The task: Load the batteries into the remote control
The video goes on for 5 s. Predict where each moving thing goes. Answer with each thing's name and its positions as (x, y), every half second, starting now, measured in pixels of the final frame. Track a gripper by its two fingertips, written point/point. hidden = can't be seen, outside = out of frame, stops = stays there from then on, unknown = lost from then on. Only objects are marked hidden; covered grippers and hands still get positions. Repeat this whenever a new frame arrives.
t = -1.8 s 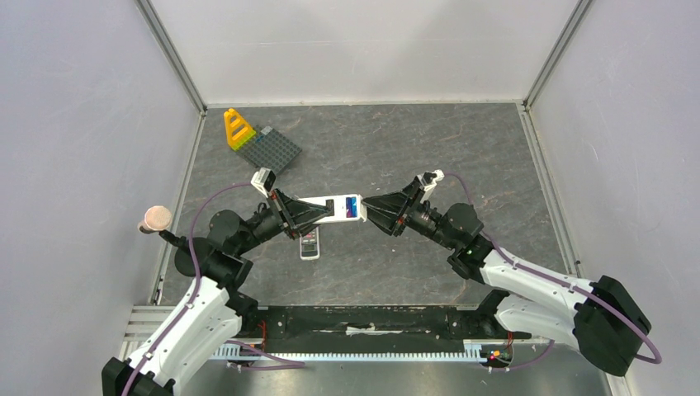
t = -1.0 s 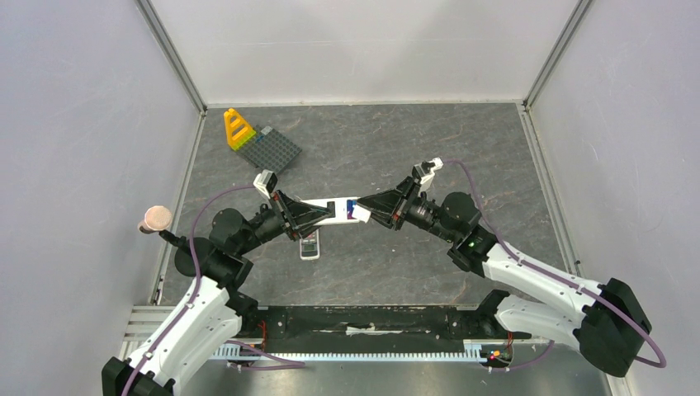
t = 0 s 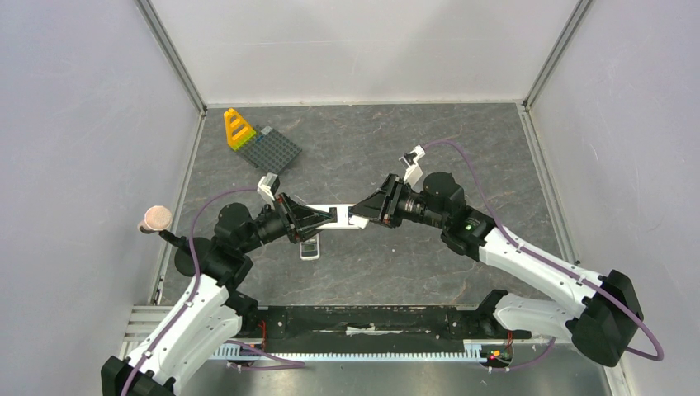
red and white remote control: (332, 217) (332, 217) (331, 221) (316, 237) (308, 237) (303, 235) (302, 234) (305, 234) (319, 238) (332, 240) (342, 241)
white battery cover: (358, 221) (365, 226) (371, 255) (376, 253) (376, 253) (376, 253) (376, 253) (376, 251) (374, 241) (373, 236) hidden
robot's left gripper: (333, 218)/(333, 215) (334, 218)/(334, 215) (333, 222)/(334, 219) (319, 240)/(321, 238) (308, 241)/(311, 240) (305, 236)/(309, 234) (305, 235)/(309, 234) (306, 235)/(309, 233) (317, 239)/(320, 238) (335, 239)/(338, 238) (342, 243)/(344, 242)
robot's right gripper: (350, 210)/(355, 213) (348, 209)/(355, 214) (351, 214)/(358, 221) (371, 226)/(387, 226) (367, 242)/(393, 238) (360, 242)/(389, 248) (366, 248)/(390, 256) (372, 250)/(385, 255) (381, 244)/(396, 243) (373, 249)/(382, 234) (369, 260)/(373, 244)

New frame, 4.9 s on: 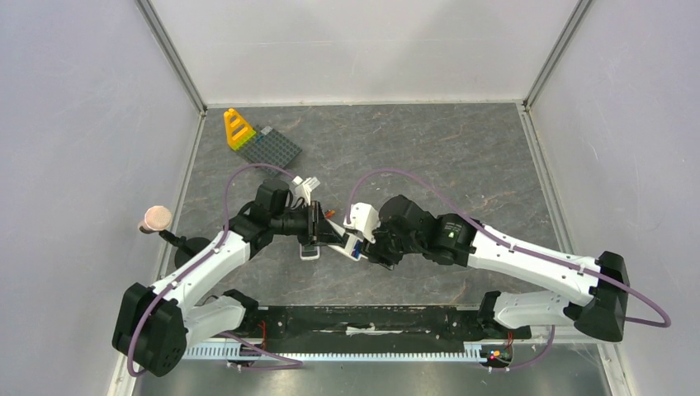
red and white remote control: (342, 241) (342, 242) (342, 244) (342, 245) (343, 245) (343, 246) (343, 246) (343, 245) (344, 245) (348, 235) (348, 220)
white battery cover: hidden hidden hidden hidden hidden hidden hidden hidden (360, 257) (363, 246) (366, 230)
robot's left gripper: (341, 242)/(344, 241) (343, 245)/(345, 245) (343, 246)/(345, 246) (343, 246)/(345, 245) (343, 244)/(345, 243) (343, 245)/(345, 244) (343, 245)/(345, 244) (344, 245)/(346, 244) (344, 244)/(346, 243) (346, 236)/(348, 235) (350, 220)/(351, 218)
robot's right gripper: (370, 258)/(375, 241) (365, 263)/(369, 246) (363, 260)/(367, 244) (361, 261)/(366, 244) (359, 260)/(365, 244) (357, 260)/(364, 245) (357, 260)/(364, 245) (356, 262)/(365, 243) (349, 262)/(363, 232) (355, 221)/(384, 207) (364, 225)/(386, 228)

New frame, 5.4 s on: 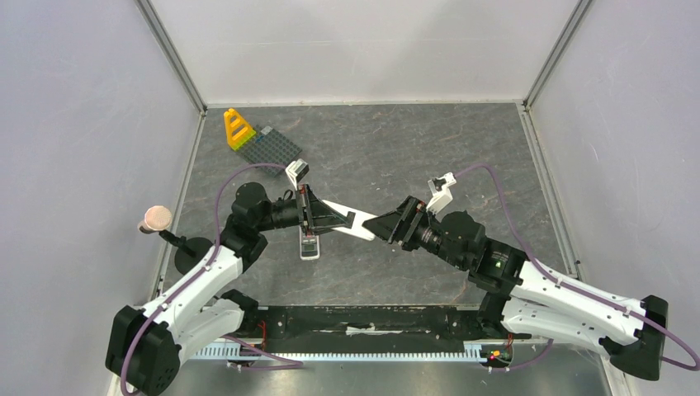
red and white remote control: (348, 220) (348, 221) (345, 216) (342, 212) (344, 215) (345, 226) (342, 238) (341, 242) (346, 231) (350, 223) hidden
white battery cover: (368, 229) (368, 230) (365, 224) (362, 218) (364, 223) (363, 238) (357, 253) (355, 258) (359, 247) (362, 240) hidden
robot's left gripper: (350, 222)/(350, 221) (349, 223)/(349, 221) (348, 220)/(348, 218) (344, 212)/(344, 211) (349, 221)/(349, 219) (349, 227)/(349, 227) (341, 243)/(341, 244) (342, 245)/(342, 246) (342, 240)/(342, 245) (303, 198)/(320, 199) (294, 201)/(313, 200)
robot's right gripper: (365, 222)/(379, 227) (367, 223)/(371, 225) (365, 221)/(367, 222) (358, 213)/(360, 214) (356, 223)/(366, 225) (359, 236)/(370, 229) (356, 249)/(360, 233) (355, 256)/(359, 244) (354, 248)/(354, 246) (391, 204)/(394, 202) (446, 198)/(450, 196)

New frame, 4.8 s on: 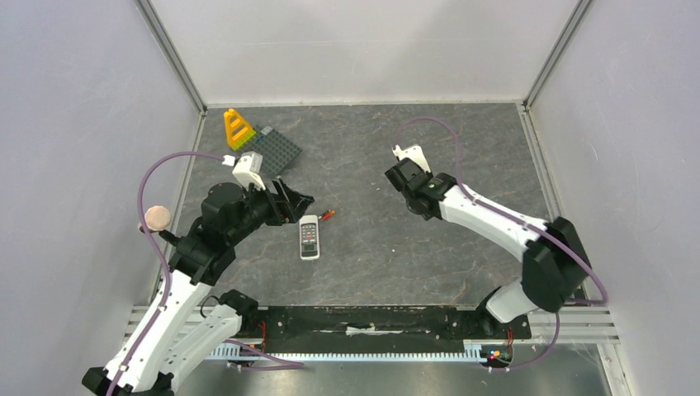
white remote control with grey buttons: (310, 237) (310, 237) (310, 237) (310, 237) (309, 237) (309, 237) (319, 238) (349, 242) (370, 247) (365, 256) (363, 259)
robot's left gripper: (293, 198)/(312, 197) (294, 205)/(314, 203) (294, 207)/(314, 204) (290, 216)/(311, 212) (288, 240)/(311, 235) (298, 243)/(317, 241) (309, 243)/(325, 243) (344, 244)/(355, 248) (367, 249)/(369, 252) (363, 260)/(359, 266) (363, 262)/(358, 269)
robot's right gripper: (430, 198)/(434, 197) (448, 200)/(451, 198) (441, 205)/(446, 203) (418, 213)/(437, 205) (392, 224)/(418, 219) (387, 230)/(415, 225) (383, 229)/(409, 225) (369, 226)/(388, 214) (391, 240)/(393, 193) (386, 249)/(376, 213) (386, 256)/(372, 223)

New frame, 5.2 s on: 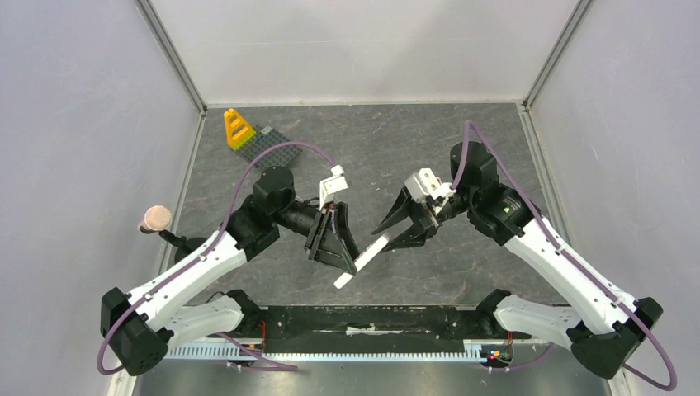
white remote control with grey buttons: (362, 260) (358, 257) (350, 243) (342, 212) (340, 197) (341, 197) (345, 205) stops
white battery cover: hidden (375, 241) (368, 229) (363, 200) (364, 188) (365, 190) (369, 198) stops
robot's left gripper: (362, 264)/(357, 271) (364, 257)/(356, 268) (362, 233)/(365, 245) (337, 213)/(346, 226) (333, 206)/(342, 214) (336, 204)/(338, 205) (339, 210)/(340, 211) (341, 214)/(342, 215) (335, 207)/(337, 208) (341, 211)/(343, 212) (341, 211)/(343, 211)
robot's right gripper: (381, 248)/(373, 233) (379, 244)/(374, 235) (371, 234)/(370, 230) (363, 201)/(363, 199) (365, 190)/(365, 189) (365, 191)/(366, 189) (370, 199)/(370, 198) (373, 203)/(372, 203) (378, 187)/(380, 187) (363, 184)/(371, 178) (363, 197)/(372, 190)

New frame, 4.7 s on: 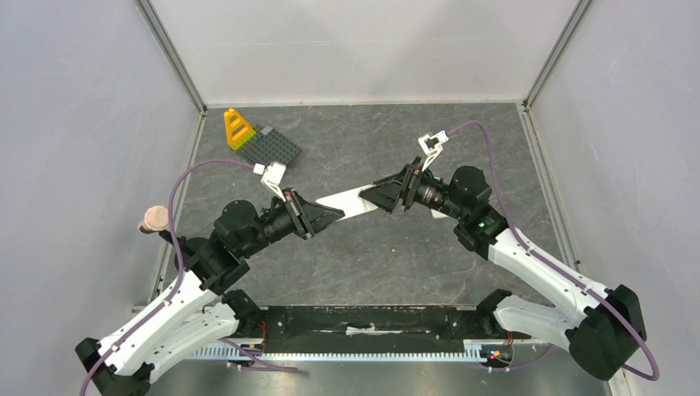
white remote control with grey buttons: (347, 203) (347, 205) (342, 205) (340, 206) (332, 209) (312, 215) (315, 217) (306, 213) (288, 209) (282, 211) (281, 211)
white battery cover: (370, 197) (369, 199) (364, 198) (364, 204) (370, 217) (385, 239) (397, 259) stops
robot's left gripper: (341, 210)/(343, 211) (340, 212)/(342, 212) (336, 211)/(338, 211) (335, 211)/(338, 211) (332, 213)/(335, 212) (311, 219)/(315, 219) (318, 224)/(322, 224) (306, 217)/(309, 217) (288, 216)/(292, 216) (282, 217)/(286, 217) (281, 218)/(284, 218)
robot's right gripper: (362, 191)/(374, 183) (365, 196)/(371, 193) (369, 194)/(371, 194) (365, 201)/(368, 201) (366, 205)/(366, 205) (385, 238)/(385, 238) (394, 250)/(403, 252) (384, 233)/(403, 235) (336, 212)/(350, 212) (336, 212)/(345, 212) (340, 213)/(341, 212)

